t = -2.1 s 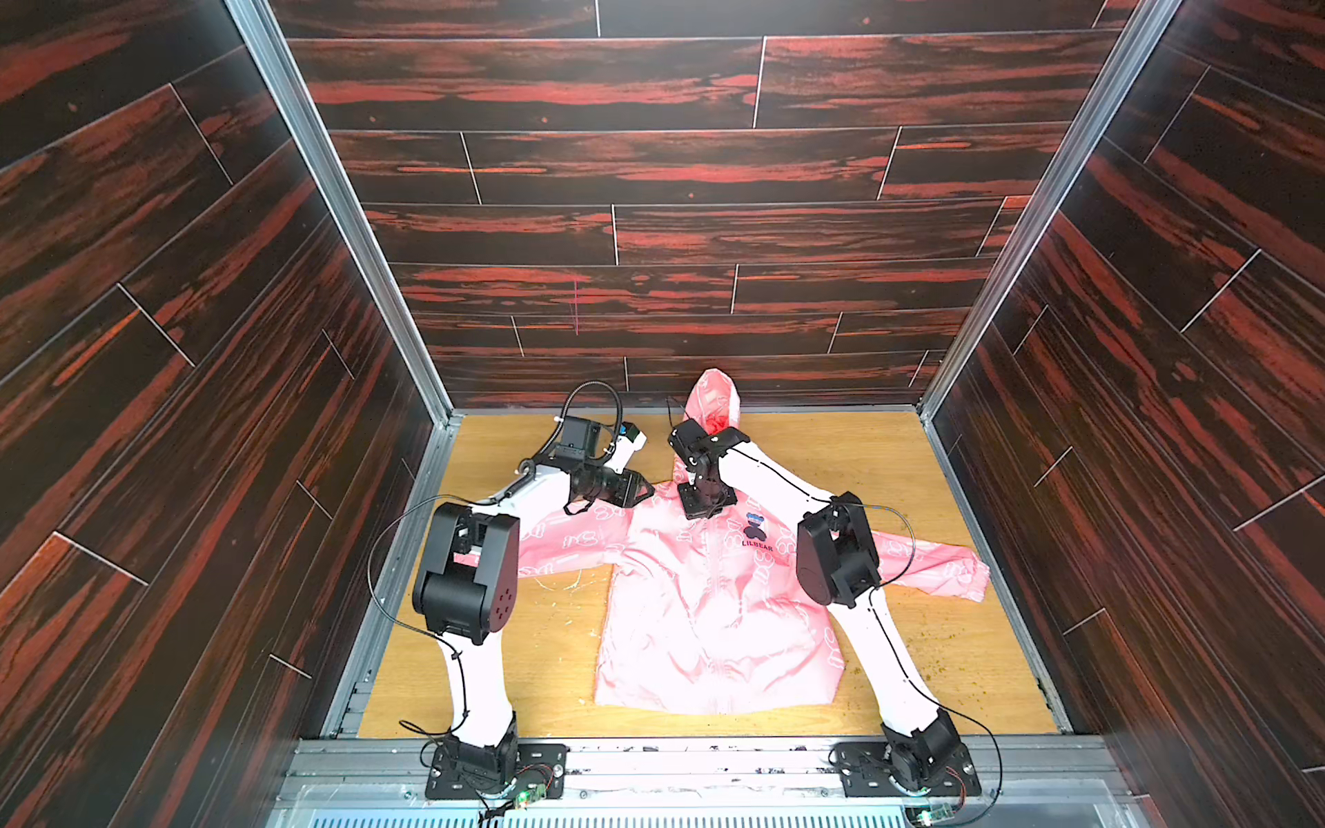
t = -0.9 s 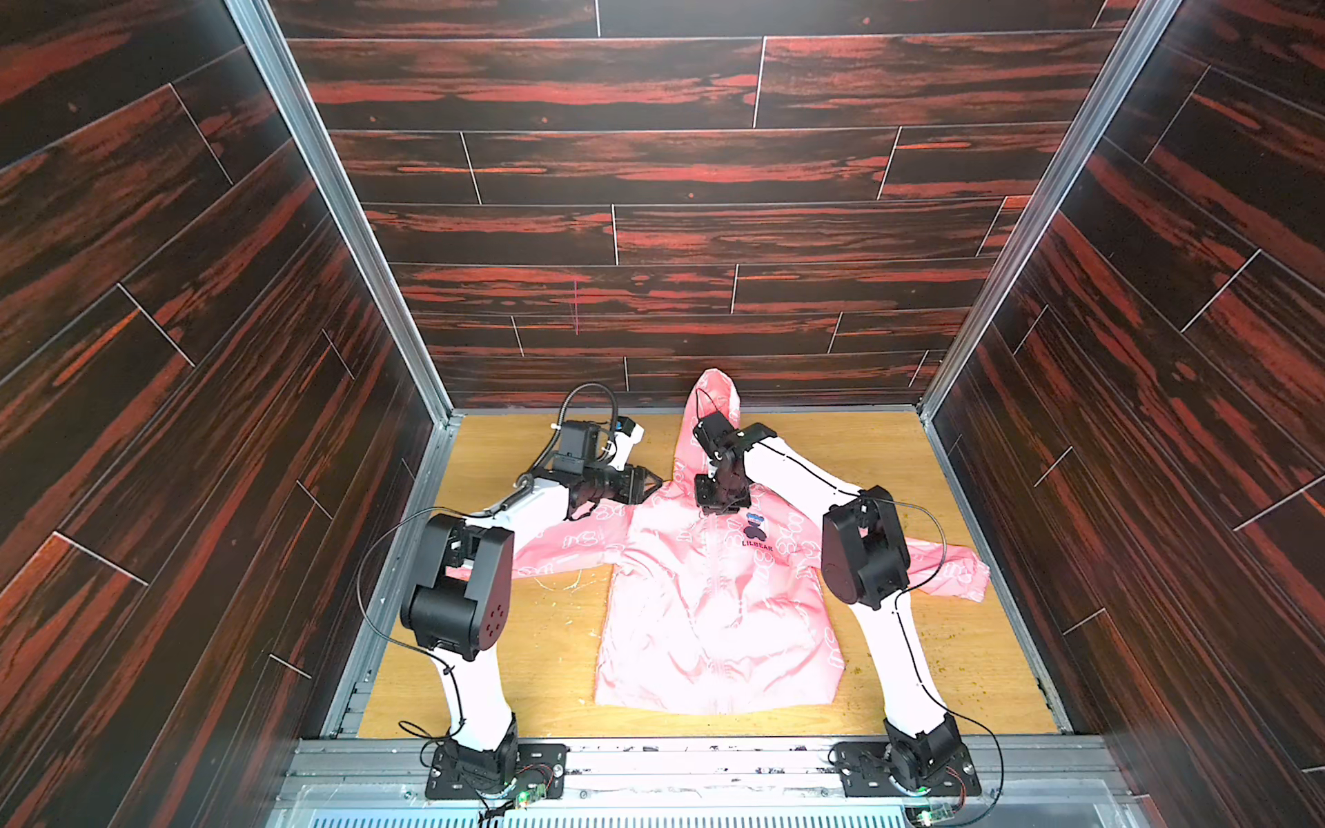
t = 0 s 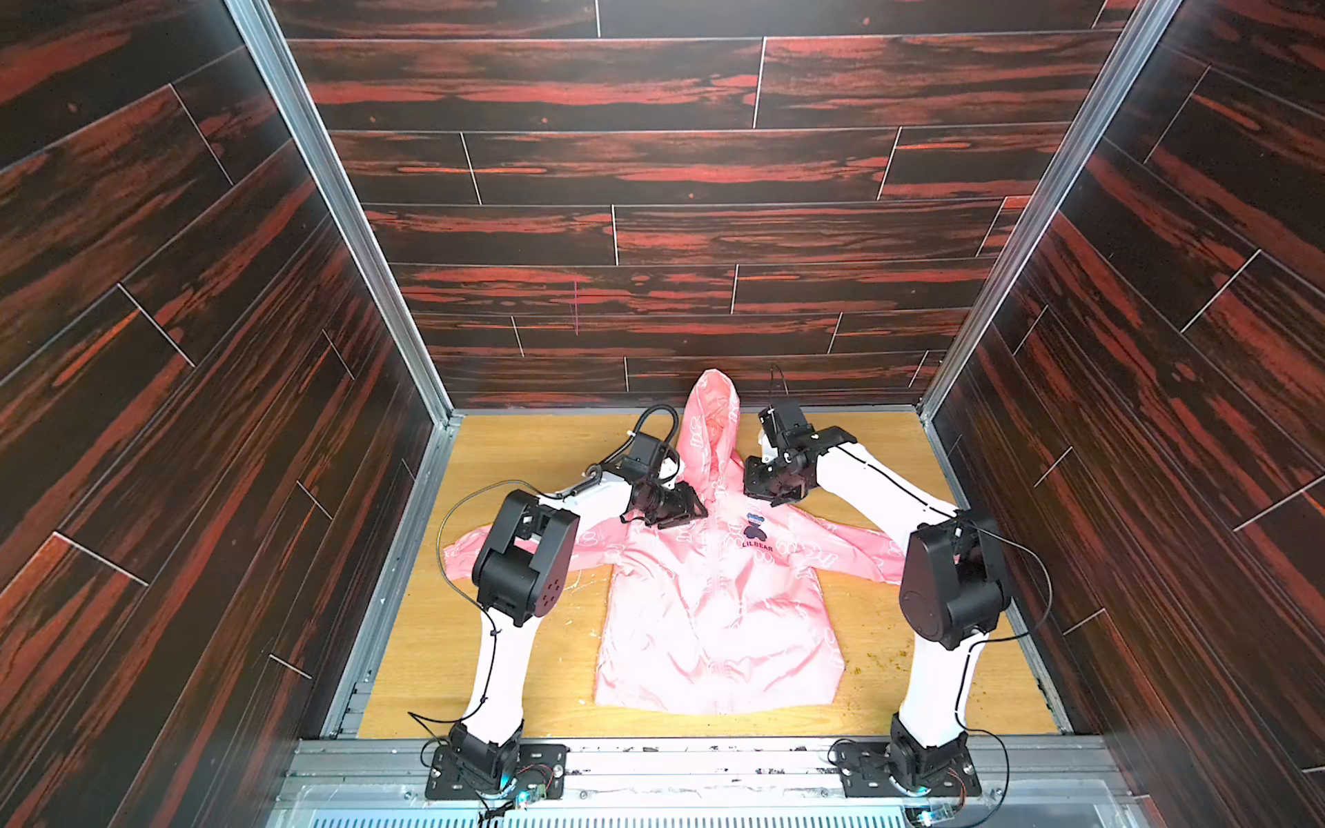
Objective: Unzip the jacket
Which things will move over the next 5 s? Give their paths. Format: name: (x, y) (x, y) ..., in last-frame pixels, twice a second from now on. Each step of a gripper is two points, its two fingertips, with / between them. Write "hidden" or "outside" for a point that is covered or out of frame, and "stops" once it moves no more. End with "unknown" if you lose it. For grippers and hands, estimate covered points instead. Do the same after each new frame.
robot's left gripper: (692, 519)/(708, 514) (686, 519)/(707, 512) (696, 512)/(713, 506) (700, 512)/(718, 507) (707, 506)/(722, 502) (709, 506)/(712, 505) (688, 501)/(701, 498) (649, 480)/(680, 472) (653, 487)/(688, 474) stops
robot's right gripper: (744, 491)/(756, 493) (744, 497)/(756, 499) (744, 497)/(756, 499) (747, 499)/(758, 502) (743, 496)/(753, 499) (740, 509)/(750, 513) (727, 500)/(740, 504) (712, 500)/(721, 502) (706, 509)/(707, 509) (700, 512)/(706, 514) (692, 492)/(706, 495)

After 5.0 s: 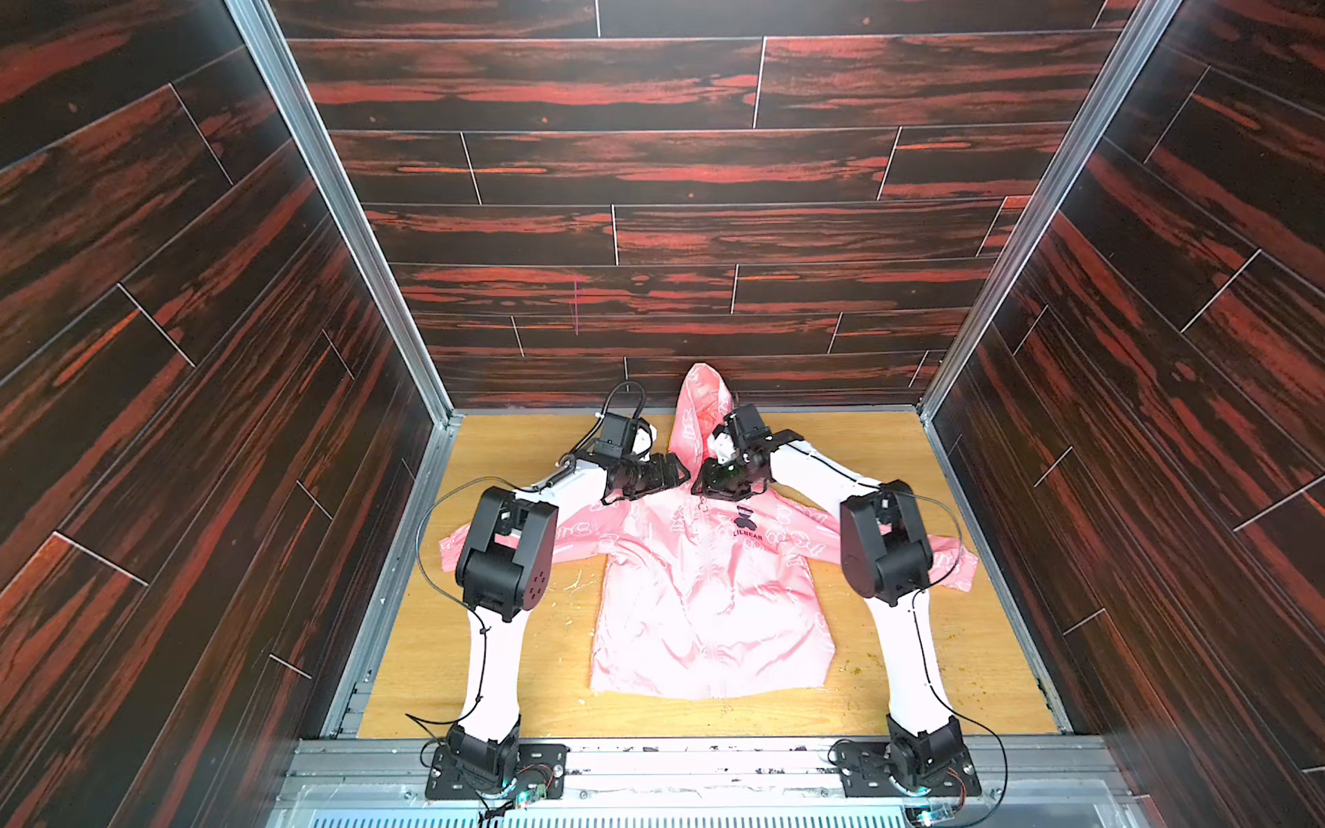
robot's left gripper: (659, 484)/(689, 475) (658, 487)/(687, 477) (658, 487)/(686, 478) (654, 490)/(682, 481) (653, 490)/(681, 481) (662, 482)/(675, 477) (666, 483)/(675, 480) (668, 495)/(688, 489) (675, 496)/(676, 496) (669, 496)/(669, 495) (661, 497)/(661, 497)
robot's right gripper: (692, 492)/(706, 495) (699, 511)/(713, 512) (701, 509)/(705, 509) (706, 499)/(709, 498) (702, 501)/(709, 499) (703, 499)/(704, 499) (702, 505)/(702, 505) (703, 507)/(703, 506) (704, 508)/(704, 508) (703, 513)/(703, 513) (699, 518)/(699, 518)

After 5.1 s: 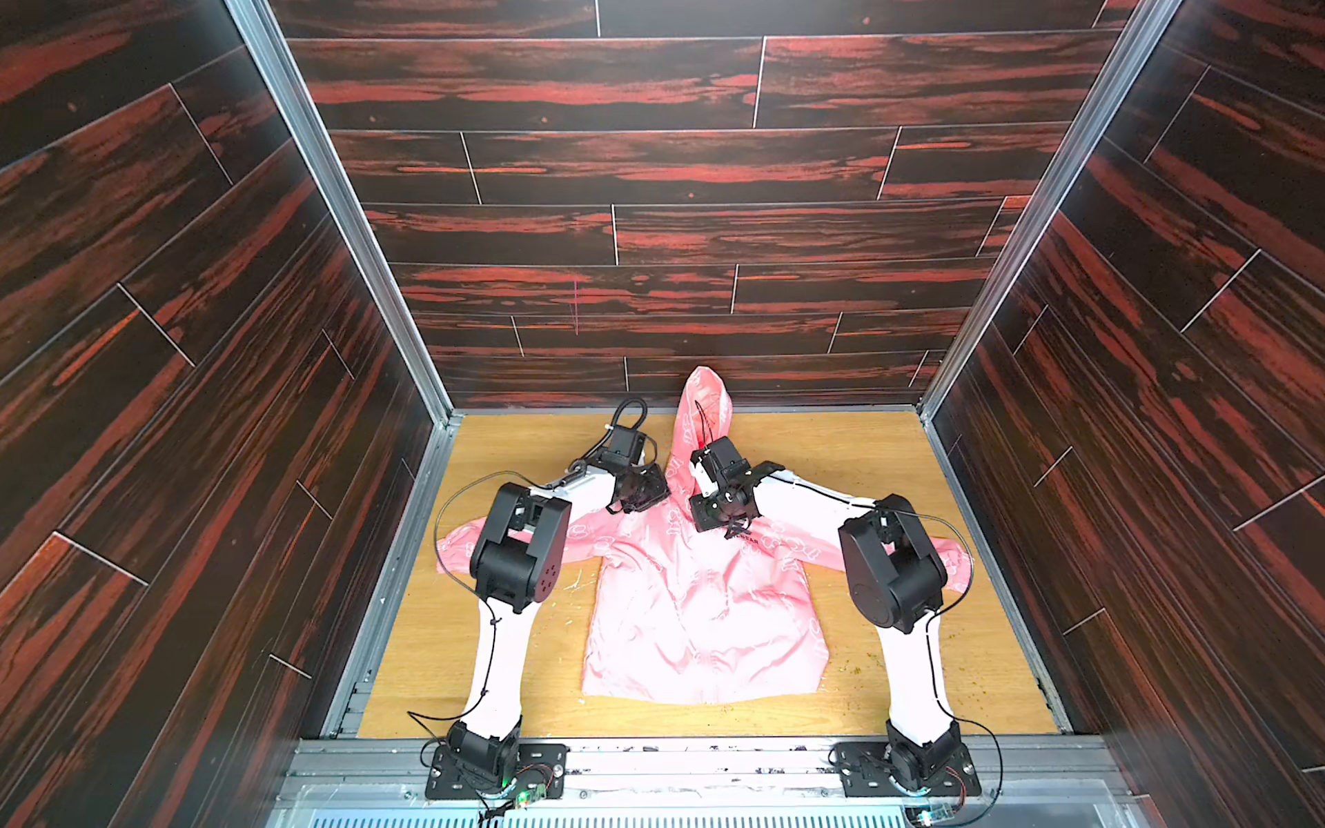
robot's left gripper: (659, 497)/(669, 492) (638, 455)/(666, 447) (662, 457)/(678, 470) (663, 480)/(669, 501) (672, 459)/(677, 488) (675, 474)/(673, 504) (690, 492)/(686, 519) (677, 491)/(676, 508) (683, 501)/(683, 509) (684, 494)/(684, 494) (687, 475)/(687, 476)
robot's right gripper: (701, 517)/(701, 517) (709, 504)/(710, 504) (697, 483)/(697, 483) (691, 486)/(691, 486) (690, 494)/(690, 493) (694, 498)/(694, 498) (692, 503)/(692, 503) (692, 504)/(692, 503) (692, 504)/(692, 503) (697, 497)/(697, 497) (695, 487)/(695, 487)

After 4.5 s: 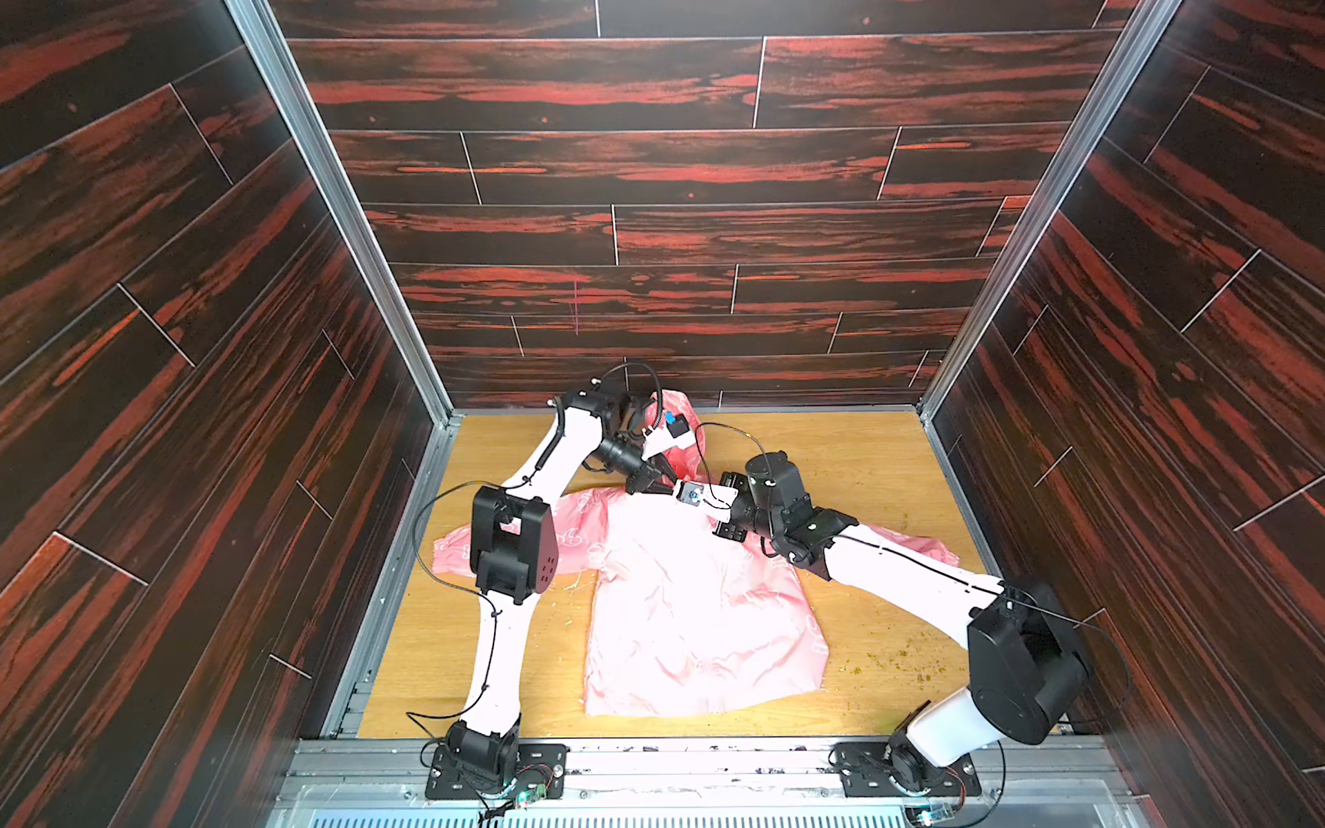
pink hooded jacket: (696, 573) (694, 561) (694, 553) (686, 549) (678, 554) (676, 563) (675, 569) (675, 569) (676, 570) (667, 584) (667, 584)
robot's left gripper: (684, 491)/(684, 492) (686, 474)/(686, 475) (677, 462)/(677, 462) (674, 456)/(674, 456) (666, 455)/(667, 455) (642, 465)/(667, 485) (557, 439)/(605, 449) (542, 564)/(585, 553) (578, 608)/(579, 608) (557, 633)/(566, 629) (552, 609)/(574, 599)
robot's right gripper: (697, 496)/(697, 496) (695, 488)/(695, 488) (694, 525)/(695, 525) (679, 601)/(679, 601) (673, 728)/(673, 727) (681, 718)/(694, 692) (726, 529)/(755, 527) (755, 525)/(786, 525) (795, 534)/(817, 535) (756, 513)/(792, 510) (780, 535)/(819, 529)

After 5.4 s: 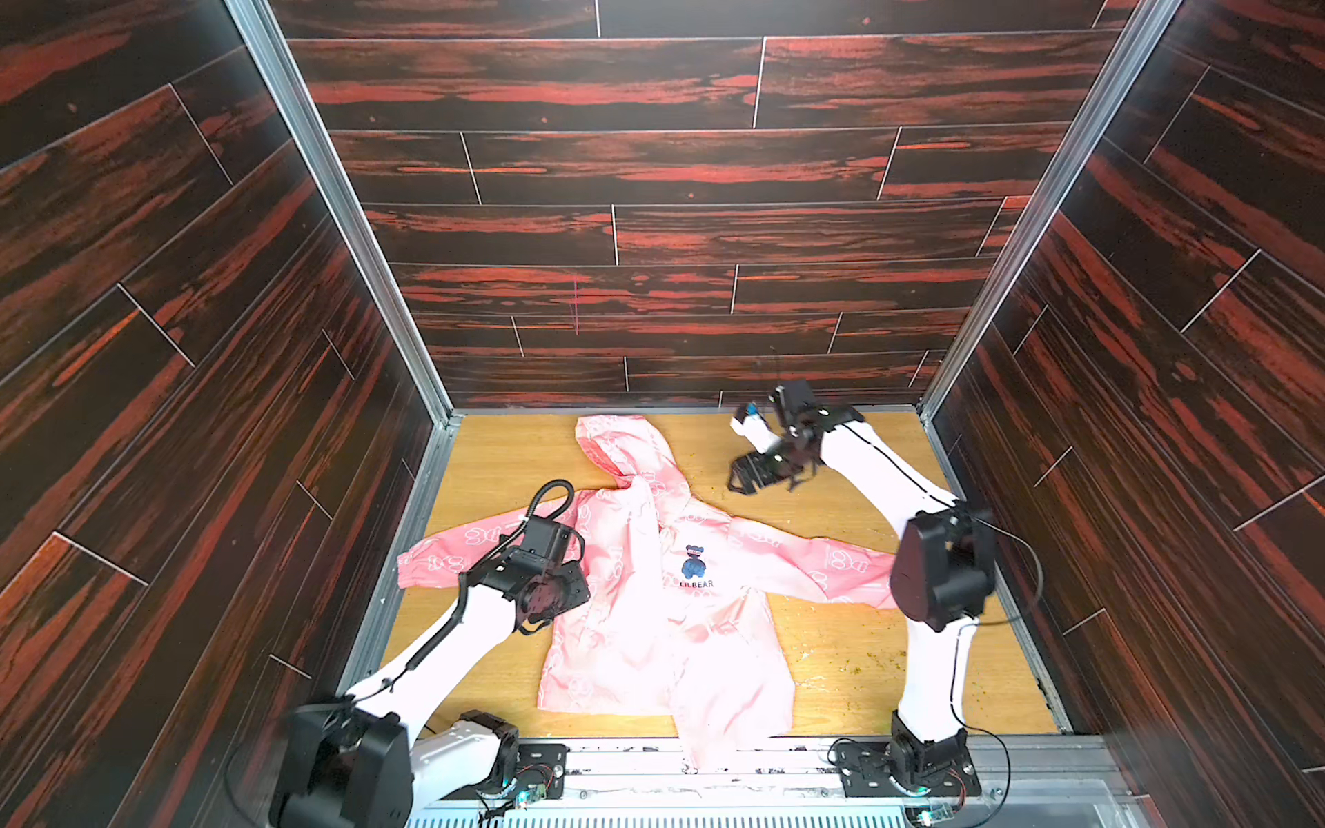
robot's right gripper: (729, 488)/(761, 474) (701, 507)/(701, 507) (745, 480)/(746, 480) (743, 449)/(761, 446) (677, 461)/(699, 448) (685, 481)/(705, 469) (691, 483)/(704, 474) (687, 489)/(703, 479) (684, 484)/(695, 478) (712, 453)/(712, 452) (723, 445)/(724, 445)

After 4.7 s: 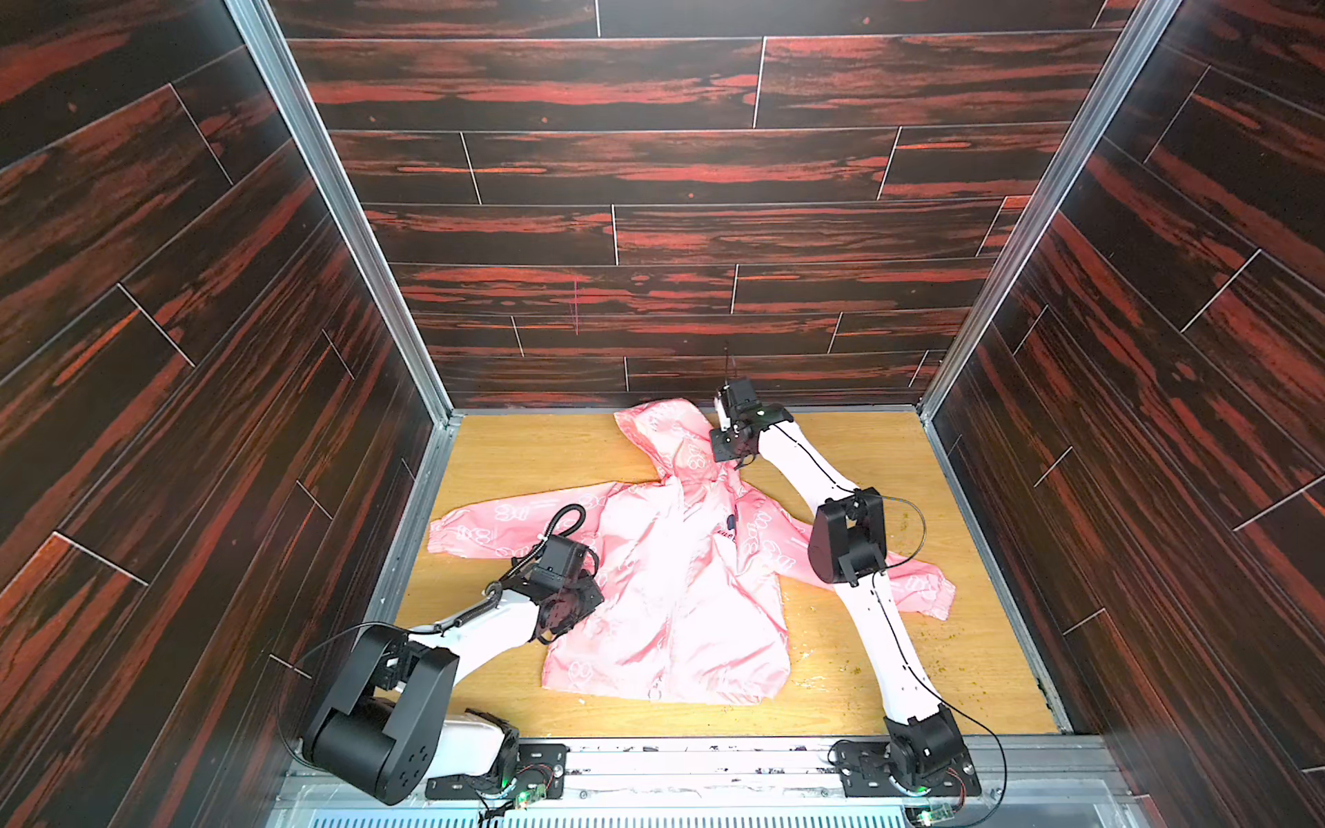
robot's left gripper: (587, 607)/(587, 606) (584, 606)/(584, 606) (532, 603)/(554, 593) (560, 622)/(568, 620) (604, 624)/(610, 623) (649, 611)/(649, 611) (662, 560)/(662, 560) (664, 559)/(664, 559) (693, 578)/(693, 578) (693, 601)/(693, 601) (690, 610)/(691, 610)
robot's right gripper: (726, 447)/(727, 447) (708, 447)/(717, 446) (704, 430)/(725, 429) (728, 582)/(743, 582) (753, 691)/(782, 689) (752, 650)/(762, 652) (748, 596)/(777, 595) (769, 666)/(804, 665) (752, 650)/(791, 654) (758, 644)/(793, 649) (793, 649)/(827, 655)

